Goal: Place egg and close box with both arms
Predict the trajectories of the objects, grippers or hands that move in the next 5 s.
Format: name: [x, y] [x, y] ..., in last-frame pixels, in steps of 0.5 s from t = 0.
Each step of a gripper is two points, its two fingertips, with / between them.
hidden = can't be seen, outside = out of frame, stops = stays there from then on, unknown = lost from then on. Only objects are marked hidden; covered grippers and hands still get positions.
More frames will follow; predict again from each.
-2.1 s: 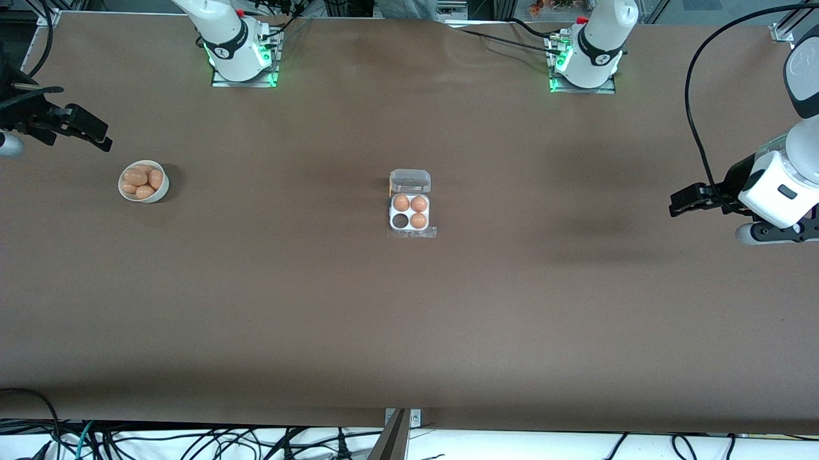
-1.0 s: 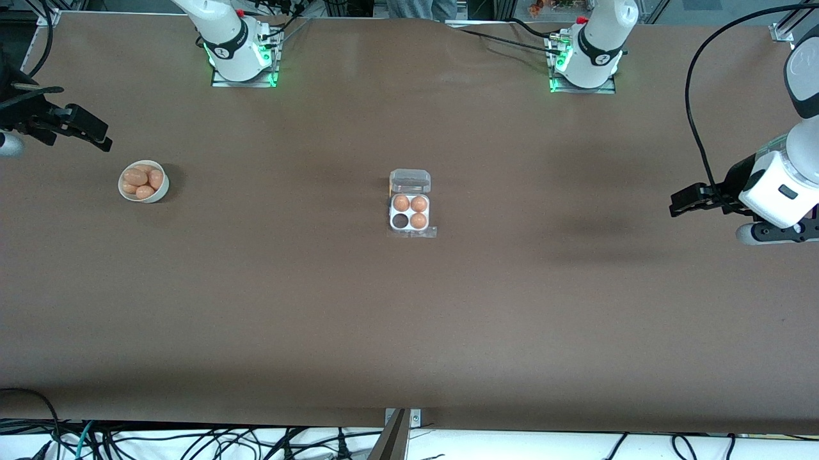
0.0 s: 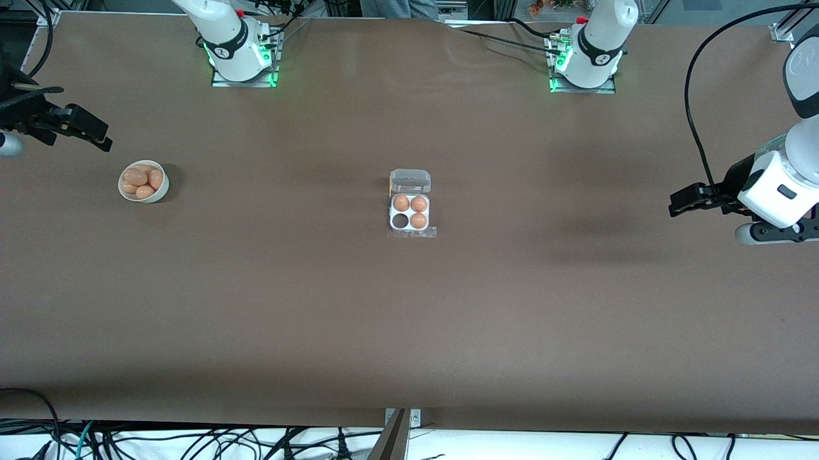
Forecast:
brown egg: [136, 176] [136, 176] [136, 176] [136, 176] [136, 176] [136, 176] [136, 176] [135, 176] [135, 176] [127, 178] [205, 190]
robot's right gripper: [56, 141]/[107, 147] [57, 142]/[108, 148] [77, 163]/[122, 171] [84, 184]/[123, 189] [98, 182]/[132, 184] [106, 177]/[139, 176] [112, 177]/[144, 175] [123, 177]/[143, 175] [126, 176]/[142, 175] [114, 181]/[131, 180] [180, 192]/[200, 195]

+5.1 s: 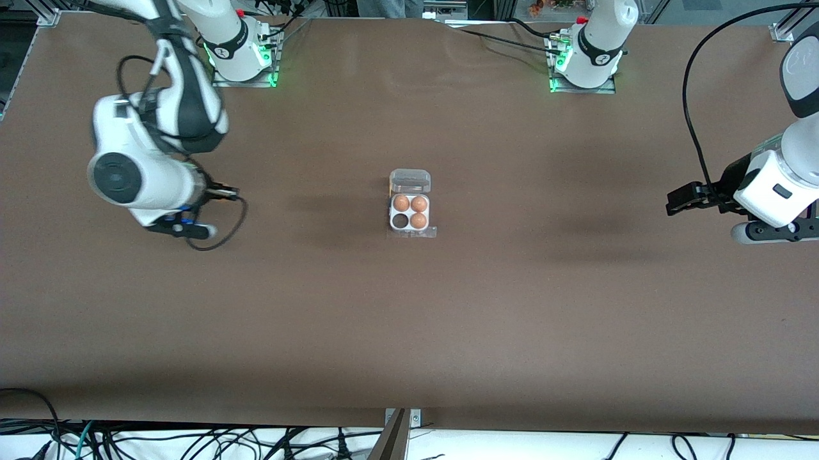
brown egg: [228, 193] [326, 199] [383, 211] [405, 218] [402, 220] hidden hidden [401, 220] stops
robot's left gripper: [669, 210]/[717, 208] [669, 210]/[717, 208] [669, 210]/[717, 208] [669, 210]/[717, 208] [680, 212]/[698, 211] [656, 194]/[667, 194] [562, 165]/[569, 166] [487, 141]/[490, 141] [443, 134]/[446, 134] [417, 135]/[420, 135] [413, 154]/[415, 154]
robot's right gripper: [212, 190]/[231, 193] [307, 192]/[325, 198] [380, 203]/[397, 210] [394, 213]/[410, 219] [394, 210]/[415, 219] [387, 209]/[418, 222] [357, 227]/[388, 242] [290, 234]/[324, 248] [222, 240]/[257, 252] [142, 190]/[187, 194] [57, 118]/[110, 126]

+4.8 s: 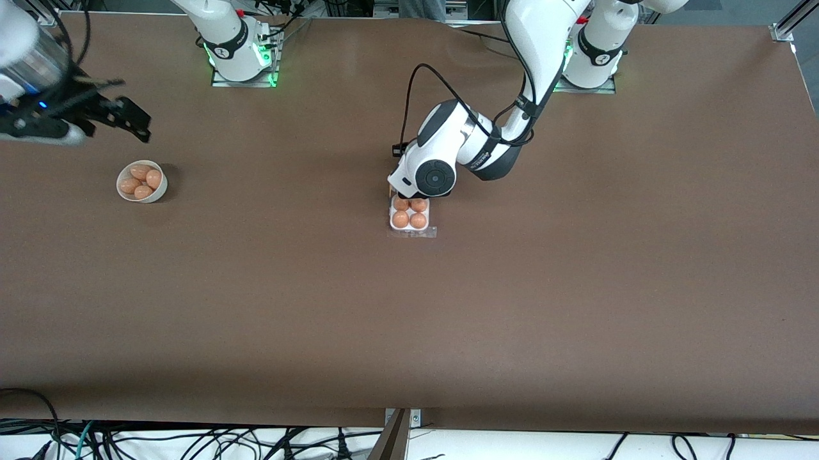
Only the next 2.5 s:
robot's left gripper: [413, 143]/[415, 143] [417, 183]/[419, 183] [454, 223]/[466, 221] [548, 236]/[592, 225] [676, 234]/[729, 227] [676, 224]/[723, 221]
robot's right gripper: [93, 132]/[144, 138] [45, 122]/[97, 131] [42, 128]/[95, 138] [38, 133]/[91, 143] [45, 145]/[96, 154] [50, 148]/[100, 156]

